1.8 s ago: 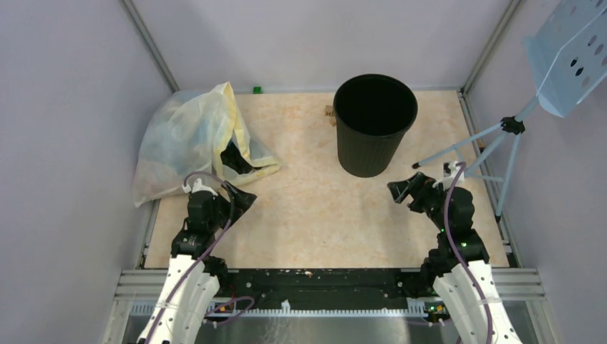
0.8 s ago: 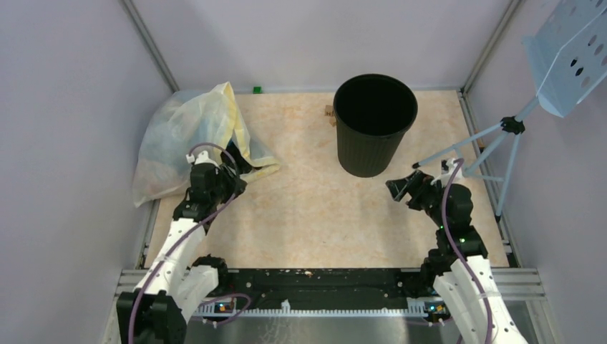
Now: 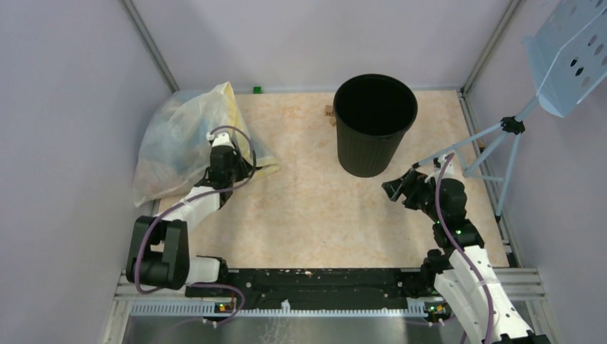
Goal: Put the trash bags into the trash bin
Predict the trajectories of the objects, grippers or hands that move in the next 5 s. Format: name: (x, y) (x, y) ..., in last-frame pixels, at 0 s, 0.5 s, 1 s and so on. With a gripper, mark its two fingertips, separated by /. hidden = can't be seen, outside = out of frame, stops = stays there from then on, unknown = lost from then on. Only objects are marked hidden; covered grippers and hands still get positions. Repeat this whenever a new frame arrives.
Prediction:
black plastic trash bag: (235, 159) (241, 157) (250, 148) (258, 133) (292, 168) (315, 202) (318, 208) (318, 209) (323, 208) (326, 208) (320, 214)
black trash bin: (374, 124) (374, 124) (374, 124) (374, 124) (374, 124) (374, 124) (360, 107) (356, 103) stops
robot's left gripper: (236, 170)/(245, 167) (246, 162)/(252, 161) (255, 160)/(255, 160) (249, 149)/(249, 149) (292, 172)/(292, 172) (321, 213)/(321, 213) (316, 216)/(316, 216) (319, 216)/(319, 216) (323, 218)/(323, 218) (325, 219)/(325, 219) (311, 229)/(311, 229)
robot's right gripper: (384, 184)/(402, 189) (384, 181)/(402, 187) (385, 179)/(402, 185) (383, 178)/(400, 183) (380, 178)/(396, 183) (397, 163)/(408, 171) (359, 142)/(369, 146) (351, 180)/(361, 179) (346, 223)/(353, 217) (350, 223)/(350, 223) (372, 209)/(372, 209)

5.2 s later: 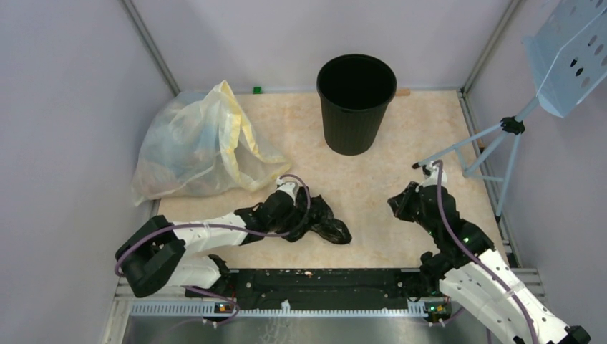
black plastic trash bag: (314, 219) (310, 219) (307, 218) (307, 215) (314, 218) (320, 216) (324, 204) (328, 202) (330, 202) (329, 193) (322, 191)
robot's left gripper: (301, 229)/(302, 229) (291, 224)/(307, 228) (273, 221)/(293, 220) (260, 222)/(278, 215) (258, 216)/(258, 216) (254, 200)/(254, 199) (269, 176)/(289, 175) (292, 192)/(308, 198) (295, 188)/(309, 191) (288, 183)/(288, 183) (257, 162)/(257, 162)
robot's right gripper: (389, 199)/(389, 199) (339, 230)/(354, 221) (333, 229)/(343, 223) (346, 220)/(347, 220) (395, 206)/(395, 206) (410, 199)/(411, 199) (379, 204)/(379, 204) (373, 205)/(373, 205) (374, 204)/(374, 204) (398, 200)/(399, 200) (409, 193)/(409, 193)

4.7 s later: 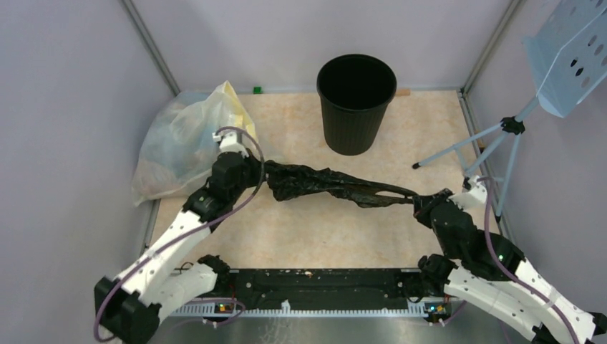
black plastic trash bag: (327, 184) (317, 196) (316, 213) (322, 227) (331, 232) (337, 234) (337, 237) (334, 225) (331, 217) stops
robot's left gripper: (265, 165)/(265, 165) (270, 155)/(270, 155) (301, 168)/(301, 168) (316, 175)/(316, 175) (281, 168)/(300, 167) (282, 200)/(298, 187) (307, 202)/(317, 193) (325, 186)/(325, 186) (341, 169)/(341, 169) (329, 168)/(342, 168) (302, 167)/(318, 170)
robot's right gripper: (417, 195)/(417, 196) (372, 196)/(386, 194) (330, 199)/(342, 187) (316, 182)/(320, 178) (330, 186)/(330, 185) (331, 202)/(331, 202) (329, 206)/(329, 206) (324, 212)/(324, 212) (323, 223)/(323, 212) (344, 184)/(362, 175) (349, 182)/(365, 177)

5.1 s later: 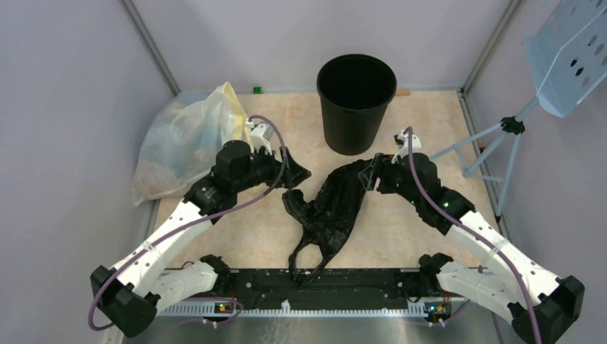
black plastic trash bag: (331, 213) (331, 211) (329, 209) (336, 199) (339, 203) (322, 213) (318, 218) (311, 223) (308, 224) (309, 225) (311, 231)
robot's left gripper: (293, 169)/(310, 172) (280, 200)/(300, 201) (284, 210)/(284, 210) (276, 217)/(276, 217) (266, 217)/(271, 215) (272, 164)/(293, 164) (329, 170)/(345, 177) (351, 171)/(354, 173) (346, 173)/(346, 173) (347, 178)/(347, 178) (351, 185)/(351, 185)
robot's right gripper: (360, 174)/(377, 173) (371, 171)/(387, 178) (363, 170)/(374, 176) (382, 163)/(382, 163) (398, 167)/(398, 167) (374, 168)/(374, 167) (369, 171)/(369, 171) (357, 180)/(357, 180) (367, 176)/(373, 174) (365, 179)/(379, 176) (358, 181)/(359, 180)

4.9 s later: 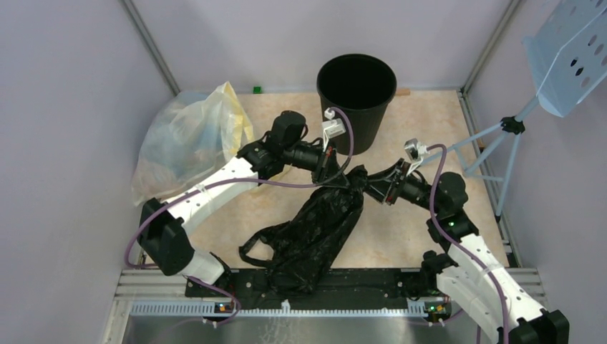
black plastic trash bag: (311, 233) (307, 216) (298, 208) (298, 212) (301, 218) (305, 226) (308, 228) (312, 226) (310, 221) (311, 224) (316, 229)
robot's left gripper: (351, 186)/(351, 186) (327, 161)/(327, 161) (316, 155)/(316, 155) (328, 162)/(328, 162) (329, 166)/(335, 169) (323, 169)/(337, 174) (347, 191)/(358, 199) (347, 194)/(347, 194) (308, 164)/(308, 164) (319, 171)/(319, 171) (327, 176)/(327, 176)
robot's right gripper: (357, 182)/(359, 179) (374, 177)/(375, 177) (376, 179)/(386, 178) (344, 180)/(352, 173) (358, 177)/(358, 177) (376, 217)/(376, 217) (377, 217)/(377, 217) (381, 217)/(382, 217) (389, 211)/(389, 211) (354, 206)/(369, 205) (350, 182)/(353, 182)

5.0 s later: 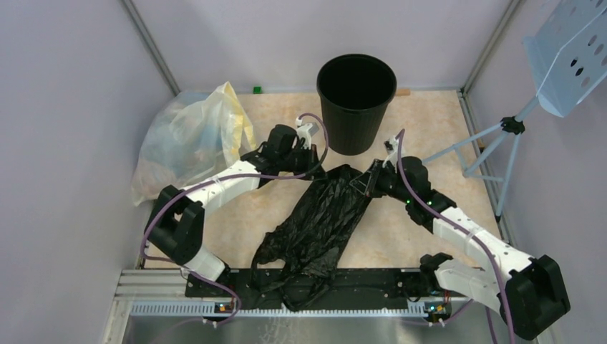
black plastic trash bag: (317, 230) (317, 229) (317, 229) (318, 227) (321, 228) (320, 229) (321, 233) (322, 222) (311, 204) (320, 195) (325, 192)
robot's left gripper: (327, 176)/(327, 176) (318, 161)/(335, 169) (336, 173)/(353, 184) (344, 186)/(344, 186) (344, 187)/(344, 187) (336, 190)/(336, 190) (338, 198)/(338, 198) (333, 179)/(333, 179) (349, 160)/(349, 160) (353, 155)/(353, 155) (348, 143)/(363, 145)
robot's right gripper: (351, 182)/(352, 182) (353, 175)/(353, 175) (367, 174)/(377, 177) (378, 190)/(390, 193) (375, 189)/(389, 191) (370, 173)/(383, 169) (361, 178)/(366, 176) (379, 174)/(379, 174) (368, 188)/(385, 186) (378, 192)/(397, 195) (377, 191)/(397, 193)

